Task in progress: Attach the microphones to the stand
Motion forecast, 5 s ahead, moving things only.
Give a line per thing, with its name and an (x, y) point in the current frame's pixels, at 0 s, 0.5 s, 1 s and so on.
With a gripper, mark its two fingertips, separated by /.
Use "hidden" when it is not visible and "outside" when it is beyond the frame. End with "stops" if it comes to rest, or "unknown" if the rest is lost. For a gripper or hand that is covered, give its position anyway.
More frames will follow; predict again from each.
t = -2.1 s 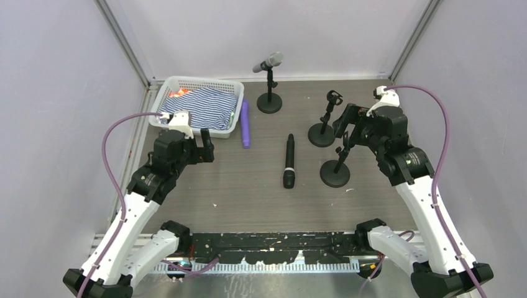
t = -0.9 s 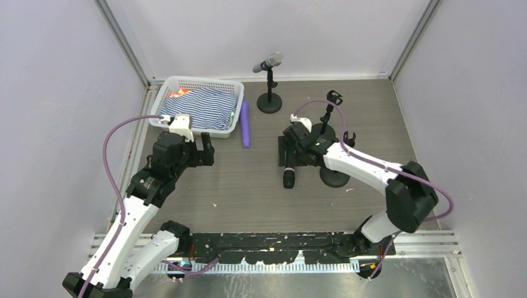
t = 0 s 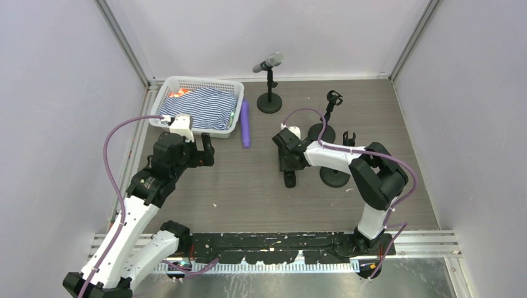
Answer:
black microphone: (288, 161) (285, 137) (279, 122) (265, 160) (261, 158) (257, 155) (251, 152) (250, 141) (254, 134) (263, 131) (281, 127)
robot's left gripper: (186, 148)/(213, 149) (189, 140)/(215, 142) (197, 123)/(222, 129) (215, 122)/(235, 133) (242, 146)/(255, 160) (255, 162)/(259, 168) (249, 157)/(254, 163) (250, 144)/(255, 149) (255, 138)/(261, 143) (263, 138)/(268, 143) (269, 132)/(278, 141)
robot's right gripper: (285, 168)/(294, 167) (281, 141)/(290, 137) (286, 136)/(293, 127) (277, 160)/(276, 149) (268, 153)/(264, 144) (266, 151)/(263, 143) (271, 151)/(274, 129) (274, 125)/(293, 120) (260, 117)/(272, 119) (260, 116)/(270, 119) (277, 110)/(284, 111)

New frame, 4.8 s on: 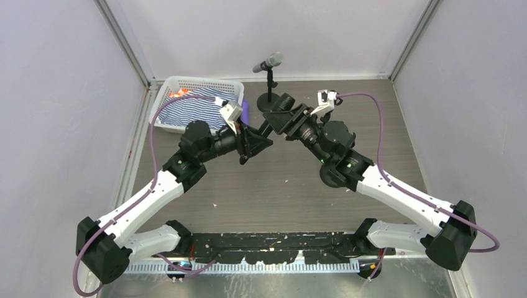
black microphone: (268, 128) (304, 123) (340, 118) (376, 112) (390, 101) (395, 99) (392, 99) (391, 99) (388, 98) (379, 96) (362, 96)
black microphone stand with fork clip: (338, 161) (338, 161) (338, 161) (338, 161) (338, 161) (338, 161) (338, 161) (339, 161) (334, 161) (313, 163) (295, 167)
robot's left gripper: (267, 135)/(272, 141) (284, 121)/(298, 133) (302, 116)/(317, 128) (317, 111)/(328, 125) (316, 122)/(324, 136) (338, 144)/(343, 164) (347, 137)/(352, 156) (350, 143)/(352, 157) (350, 150)/(351, 154) (323, 150)/(325, 154) (301, 156)/(303, 160)
robot's right gripper: (266, 113)/(273, 115) (332, 94)/(343, 96) (370, 103)/(383, 107) (374, 99)/(388, 103) (393, 88)/(405, 95) (397, 87)/(409, 94) (393, 87)/(405, 93) (391, 87)/(403, 93) (391, 87)/(403, 93) (377, 84)/(389, 86) (358, 84)/(367, 84)

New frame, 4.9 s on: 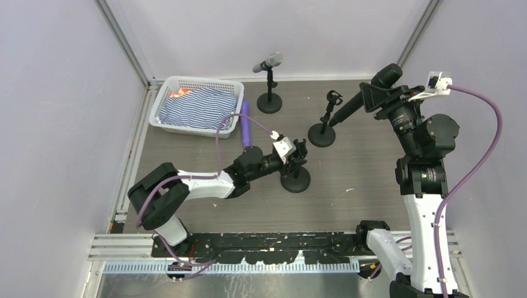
black microphone: (366, 95) (352, 101) (349, 106) (354, 108) (356, 110) (357, 111) (357, 112) (354, 114) (350, 115) (346, 115) (332, 118)
robot's left gripper: (302, 154)/(305, 158) (295, 154)/(297, 164) (284, 150)/(294, 171) (276, 145)/(297, 162) (276, 140)/(300, 153) (280, 145)/(300, 155) (289, 148)/(298, 155) (287, 151)/(294, 159) (291, 153)/(296, 162) (297, 147)/(302, 156) (298, 150)/(302, 159)
robot's right gripper: (364, 83)/(374, 84) (342, 92)/(351, 91) (347, 91)/(357, 91) (352, 97)/(362, 98) (353, 99)/(364, 101) (354, 99)/(365, 101) (354, 100)/(365, 101) (352, 103)/(363, 103) (348, 104)/(357, 104) (346, 107)/(355, 106) (327, 106)/(335, 105)

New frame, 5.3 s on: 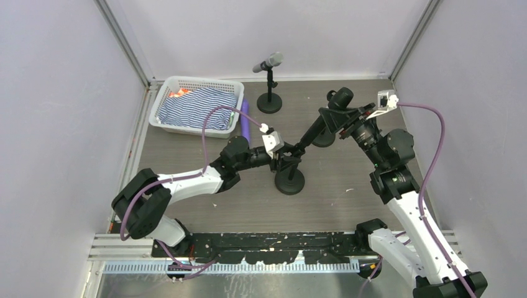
black microphone: (322, 121) (318, 129) (316, 133) (311, 136) (310, 136) (311, 136) (308, 130) (303, 129) (307, 133) (318, 143) (322, 145)
robot's left gripper: (297, 149)/(301, 159) (297, 150)/(300, 160) (298, 154)/(301, 163) (298, 156)/(301, 165) (299, 155)/(301, 164) (296, 143)/(304, 162) (289, 156)/(304, 173) (288, 144)/(303, 152) (288, 142)/(300, 148) (293, 148)/(301, 159) (286, 147)/(301, 167)
robot's right gripper: (322, 108)/(330, 106) (318, 118)/(327, 116) (314, 122)/(323, 120) (304, 130)/(313, 126) (304, 132)/(313, 128) (307, 131)/(317, 127) (302, 122)/(313, 122) (301, 121)/(311, 123) (304, 124)/(315, 125) (319, 136)/(327, 137) (322, 137)/(330, 139)

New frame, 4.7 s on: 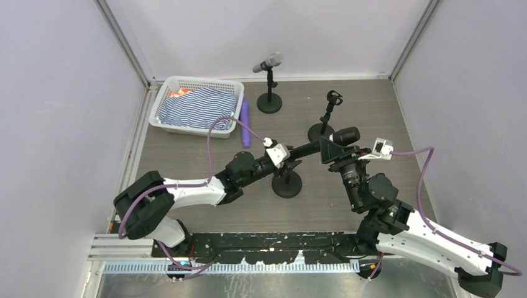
black microphone: (322, 145) (322, 145) (322, 145) (323, 144) (315, 141) (306, 136) (298, 130) (293, 127) stops
black microphone stand with fork clip: (287, 175) (288, 175) (289, 175) (291, 173) (289, 171) (287, 169) (286, 166) stops
robot's left gripper: (293, 148)/(301, 160) (285, 151)/(302, 169) (291, 153)/(300, 158) (293, 153)/(299, 156) (292, 150)/(297, 153) (288, 147)/(293, 150) (283, 143)/(288, 145) (279, 139)/(284, 141) stops
robot's right gripper: (321, 137)/(329, 139) (323, 137)/(330, 139) (323, 137)/(331, 138) (323, 136)/(332, 136) (314, 136)/(323, 135) (303, 131)/(313, 129) (293, 126)/(303, 125) (284, 126)/(294, 126) (280, 126)/(290, 125) (275, 129)/(285, 128) (273, 136)/(283, 134)

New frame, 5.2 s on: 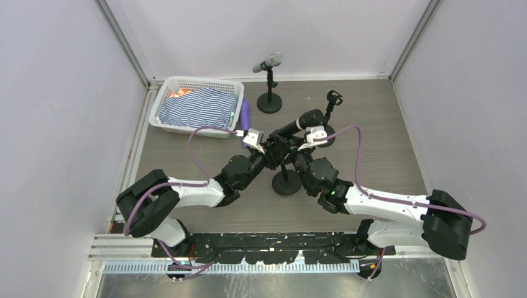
black microphone: (295, 128) (298, 129) (298, 129) (302, 134) (306, 140) (307, 142) stops
robot's left gripper: (281, 144)/(286, 146) (282, 144)/(286, 146) (281, 142)/(286, 144) (284, 144)/(289, 146) (288, 147)/(292, 150) stops
robot's right gripper: (277, 137)/(286, 135) (282, 150)/(291, 147) (296, 153)/(312, 146) (343, 137)/(365, 130) (314, 133)/(341, 127) (311, 133)/(335, 130) (303, 138)/(323, 135) (307, 141)/(321, 138) (306, 146)/(319, 142) (305, 147)/(319, 143) (301, 145)/(314, 141)

